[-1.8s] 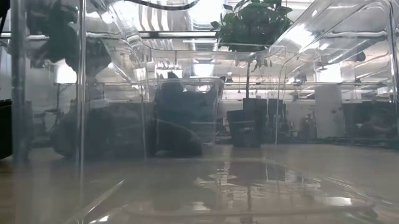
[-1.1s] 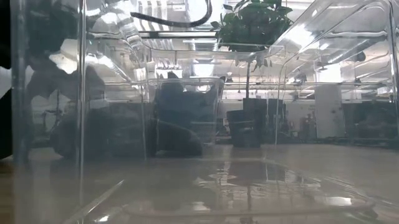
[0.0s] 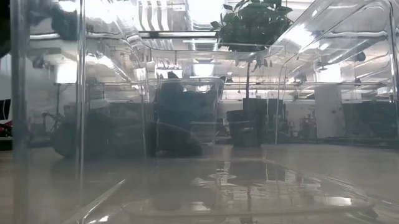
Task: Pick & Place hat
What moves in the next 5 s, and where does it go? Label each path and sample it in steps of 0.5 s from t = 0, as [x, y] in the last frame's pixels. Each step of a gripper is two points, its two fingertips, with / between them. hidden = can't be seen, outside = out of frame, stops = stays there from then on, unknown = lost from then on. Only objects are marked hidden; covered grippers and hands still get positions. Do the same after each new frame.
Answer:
dark green fabric hat: [10, 26] [15, 14] hidden hidden hidden hidden hidden hidden hidden hidden hidden

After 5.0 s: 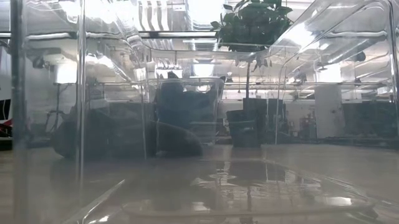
dark baseball cap: [122, 134] [122, 134] [122, 134] [122, 134] [122, 134] [122, 134] [122, 134] [122, 134] [115, 132] [85, 125] [61, 98]
black robot gripper: outside outside outside outside outside outside [78, 79]/[120, 72] [80, 113]/[121, 108] [83, 124]/[112, 122] [70, 117]/[83, 117] [49, 84]/[61, 84]

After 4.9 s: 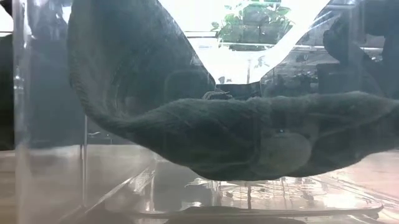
dark baseball cap: [53, 109] [84, 67] [115, 25] [137, 7] [159, 2] hidden hidden hidden hidden hidden hidden
black robot gripper: [41, 96]/[53, 96] [72, 52]/[84, 52] [103, 6]/[115, 6] outside outside outside outside outside outside outside outside

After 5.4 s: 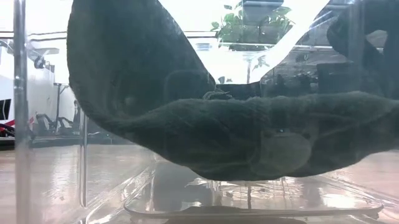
dark green fabric hat: [214, 103] [214, 105] [214, 106] [214, 107] [214, 107] [214, 115] [214, 124] stops
dark baseball cap: [262, 5] [240, 25] [254, 9] [259, 5] [228, 7] [228, 37] [215, 78] stops
black robot gripper: outside outside outside outside outside [190, 12]/[203, 12] [181, 53]/[203, 53] [165, 44]/[215, 40] [165, 40]/[217, 37] outside outside

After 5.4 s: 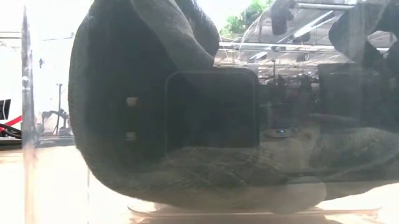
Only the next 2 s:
black robot gripper: outside outside outside [40, 46]/[65, 55] [38, 60]/[65, 67]

